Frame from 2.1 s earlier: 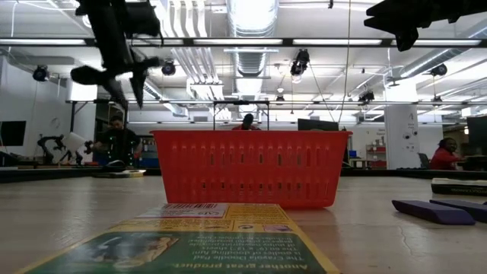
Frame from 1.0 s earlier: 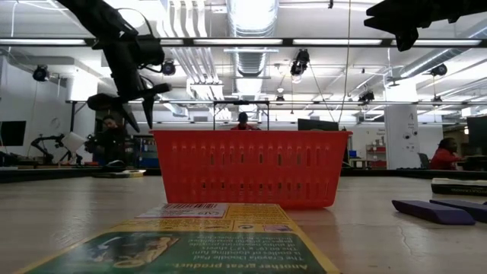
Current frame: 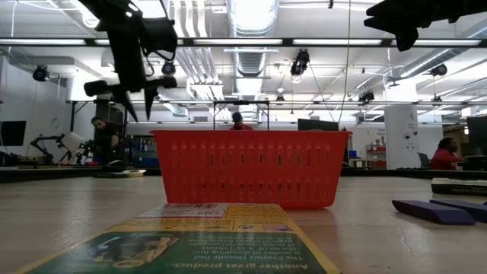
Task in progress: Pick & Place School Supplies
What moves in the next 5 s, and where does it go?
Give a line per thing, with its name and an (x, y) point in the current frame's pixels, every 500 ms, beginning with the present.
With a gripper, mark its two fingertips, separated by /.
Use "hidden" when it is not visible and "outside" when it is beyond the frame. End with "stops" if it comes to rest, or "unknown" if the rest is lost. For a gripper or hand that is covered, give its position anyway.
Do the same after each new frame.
yellow and green crayon box: (119, 174) (119, 174) (119, 174) (119, 174) (119, 174) (118, 174) (127, 175) (136, 175) (138, 176) (111, 179) (84, 181)
robot's left gripper: (138, 121)/(148, 120) (131, 138)/(138, 137) (115, 149)/(122, 148) (116, 161)/(123, 160) (112, 171)/(119, 170) (126, 157)/(133, 156) (116, 169)/(123, 168) (126, 180)/(133, 179) (136, 185)/(143, 183) (120, 195)/(128, 192) (49, 193)/(57, 191)

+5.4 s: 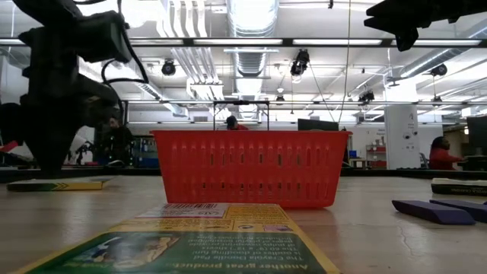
yellow and green crayon box: (62, 183) (62, 183) (62, 183) (62, 183) (62, 183) (60, 184) (55, 184) (53, 184) stops
robot's left gripper: (45, 170)/(53, 168) (120, 130)/(127, 126) (134, 139)/(147, 129) (119, 153)/(129, 141) (125, 157)/(131, 144) (121, 183)/(128, 170) (129, 185)/(135, 172) (118, 189)/(124, 175) (102, 189)/(106, 173) (112, 190)/(113, 176) (141, 184)/(145, 172)

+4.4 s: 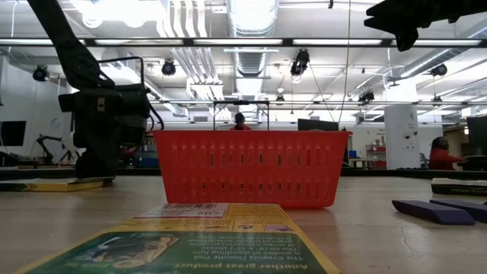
robot's left gripper: (104, 190)/(105, 175) (138, 182)/(139, 168) (138, 173)/(151, 166) (111, 138)/(128, 141) (110, 147)/(130, 156) (90, 154)/(109, 165) (98, 144)/(117, 153) (87, 157)/(106, 167) (82, 178)/(102, 188) (73, 180)/(92, 190) (73, 182)/(76, 184)

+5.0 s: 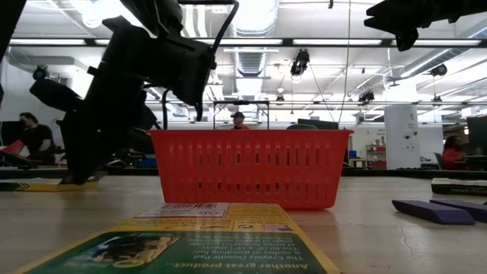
yellow and green crayon box: (45, 184) (50, 177) (80, 162) (138, 125) (193, 91) (236, 88) (253, 109) (254, 132) hidden hidden hidden
robot's left gripper: (73, 182)/(76, 184) (75, 174)/(75, 175) (92, 135)/(93, 136) (140, 91)/(140, 91) (183, 69)/(184, 68) (227, 60)/(228, 59) (243, 85)/(243, 84) (245, 101)/(245, 100) (237, 109)/(245, 102) (242, 88)/(252, 78) (256, 18)/(262, 3)

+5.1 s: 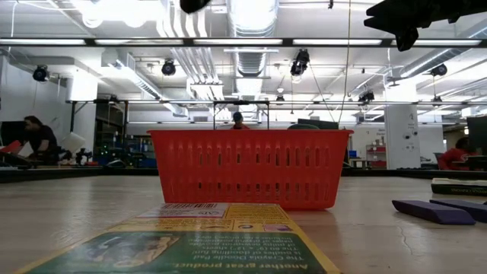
robot's right gripper: (366, 14)/(364, 22) (366, 14)/(364, 22) (366, 14)/(364, 22) (366, 14)/(364, 22) (366, 14)/(364, 22) (366, 14)/(364, 22) (366, 14)/(364, 22) (366, 14)/(364, 22) (365, 13)/(363, 24) (367, 15)/(364, 26) (361, 31)/(362, 42)

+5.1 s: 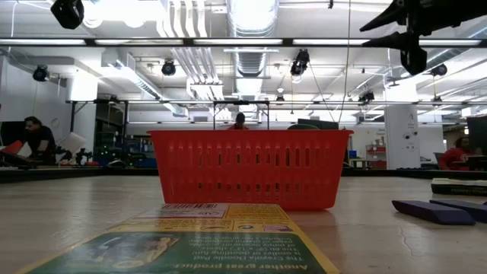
robot's right gripper: (360, 31)/(362, 43) (373, 41)/(377, 52) (377, 49)/(378, 60) (392, 68)/(394, 80) (406, 60)/(409, 75) (401, 75)/(407, 97) (419, 110)/(430, 138) (417, 127)/(436, 153) (420, 139)/(439, 162) (425, 155)/(443, 173) (434, 165)/(452, 184)

